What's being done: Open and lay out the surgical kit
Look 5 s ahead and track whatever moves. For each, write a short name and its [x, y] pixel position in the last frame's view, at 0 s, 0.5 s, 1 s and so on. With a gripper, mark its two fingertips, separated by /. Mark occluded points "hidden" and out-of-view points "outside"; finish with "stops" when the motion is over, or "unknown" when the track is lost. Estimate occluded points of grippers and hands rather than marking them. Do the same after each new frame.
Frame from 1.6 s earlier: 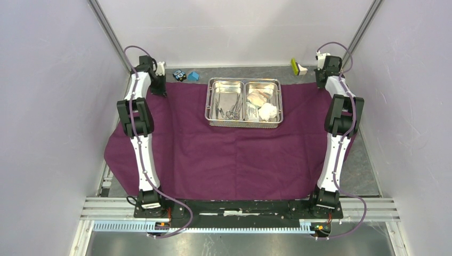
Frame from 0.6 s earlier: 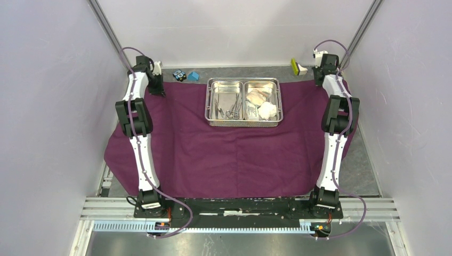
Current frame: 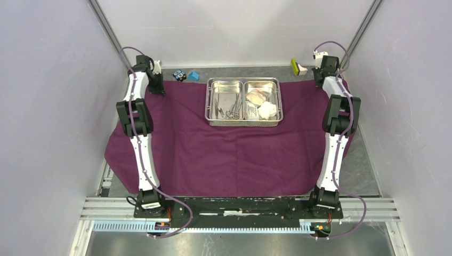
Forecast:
robot's left gripper: [164, 94]/[164, 94] [164, 95]/[164, 95] [164, 95]/[164, 95] [141, 97]/[155, 95] [135, 107]/[153, 109] [144, 123]/[159, 130] [142, 113]/[158, 120] [144, 112]/[160, 116] stops
robot's right gripper: [323, 82]/[323, 82] [323, 82]/[323, 82] [323, 81]/[323, 81] [329, 85]/[340, 83] [323, 106]/[340, 98] [314, 146]/[328, 134] [322, 142]/[340, 133] [322, 149]/[340, 141] [344, 153]/[345, 153] [360, 170]/[360, 170] [331, 168]/[345, 161]

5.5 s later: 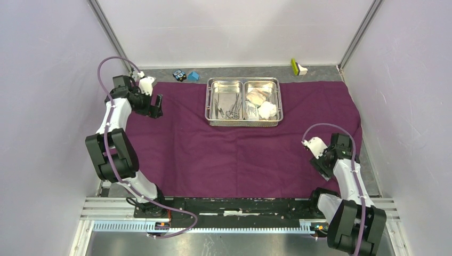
robot's left gripper: [146, 109]/[162, 114] [149, 108]/[165, 114] [150, 106]/[167, 112] [149, 107]/[166, 113] [150, 109]/[166, 116] [150, 111]/[166, 118] [150, 111]/[166, 118] [149, 106]/[165, 114] [145, 108]/[162, 116] [122, 128]/[141, 131] [130, 159]/[149, 165]
robot's right gripper: [325, 175]/[334, 168] [328, 172]/[332, 168] [330, 171]/[330, 171] [335, 171]/[335, 171] [336, 173]/[336, 173] [340, 175]/[341, 174] [352, 175]/[352, 175] [382, 185]/[382, 185] [376, 196]/[392, 189] [327, 153]/[340, 142] [291, 141]/[299, 126]

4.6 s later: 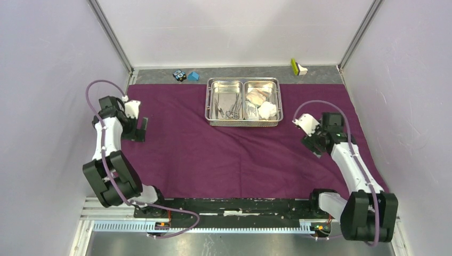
robot's left gripper: [125, 137]/[144, 140] [127, 164]/[146, 170] [122, 181]/[140, 178] [121, 189]/[137, 183] [127, 188]/[134, 186] [137, 167]/[137, 167] [154, 137]/[155, 137] [138, 133]/[156, 137] [135, 146]/[150, 144] [137, 150]/[148, 146] [142, 150]/[144, 149]
robot's right gripper: [316, 149]/[327, 137] [282, 139]/[288, 124] [267, 144]/[269, 128] [270, 150]/[271, 134] [271, 149]/[272, 134] [272, 148]/[273, 133] [275, 148]/[276, 132] stops

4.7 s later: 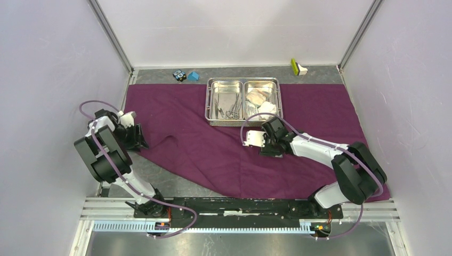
purple cloth wrap: [249, 141] [249, 141] [249, 141] [245, 141] [240, 143] stops
robot's left gripper: [140, 150]/[148, 148] [141, 148]/[141, 148] [135, 145]/[135, 145] [106, 156]/[106, 156] [83, 174]/[83, 174] [88, 183]/[89, 184] [72, 166]/[87, 170] [142, 124]/[158, 131] [171, 115]/[184, 121] [249, 127]/[251, 143] [262, 163]/[260, 178]
robot's right gripper: [276, 149]/[277, 134] [276, 150]/[278, 134] [278, 150]/[280, 134] [274, 142]/[277, 126] [271, 140]/[273, 124] [272, 145]/[274, 129] [275, 143]/[277, 127] [297, 127]/[308, 115] [305, 95]/[319, 89] [305, 100]/[319, 94] [308, 98]/[322, 92]

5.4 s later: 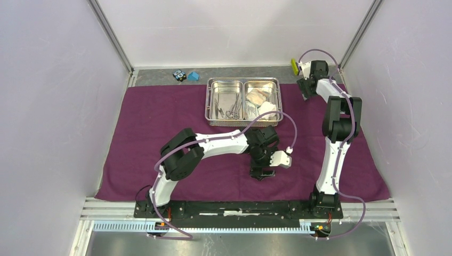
robot's left gripper: [263, 166]/[260, 181] [263, 166]/[260, 182] [260, 163]/[257, 181] [285, 167]/[280, 184] [287, 184]/[281, 199] [289, 191]/[282, 206] [280, 170]/[276, 189] [221, 152]/[220, 170] [204, 164]/[200, 182] [202, 165]/[198, 182] [198, 166]/[193, 184]
robot's right gripper: [310, 97]/[323, 91] [311, 95]/[324, 89] [313, 100]/[327, 92] [324, 110]/[339, 103] [323, 107]/[337, 101] [329, 106]/[344, 100] [324, 106]/[338, 99] [301, 99]/[314, 91] [296, 99]/[309, 91] [298, 98]/[310, 90] [304, 100]/[316, 92]

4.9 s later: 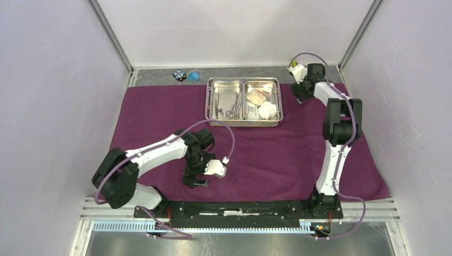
robot's left gripper: [198, 169]/[192, 187] [177, 136]/[184, 151] [140, 138]/[154, 145] [126, 154]/[142, 158] [127, 151]/[144, 154] [156, 104]/[171, 108] [165, 97]/[179, 98] [162, 96]/[177, 97] [162, 95]/[177, 95] [161, 87]/[176, 86] [163, 92]/[177, 90]
robot's right gripper: [301, 99]/[314, 91] [318, 119]/[331, 109] [333, 149]/[346, 139] [343, 155]/[357, 145] [338, 154]/[352, 145] [308, 108]/[321, 99] [305, 100]/[318, 93] [307, 96]/[320, 88] [305, 94]/[318, 87] [303, 85]/[317, 80] [304, 89]/[317, 84]

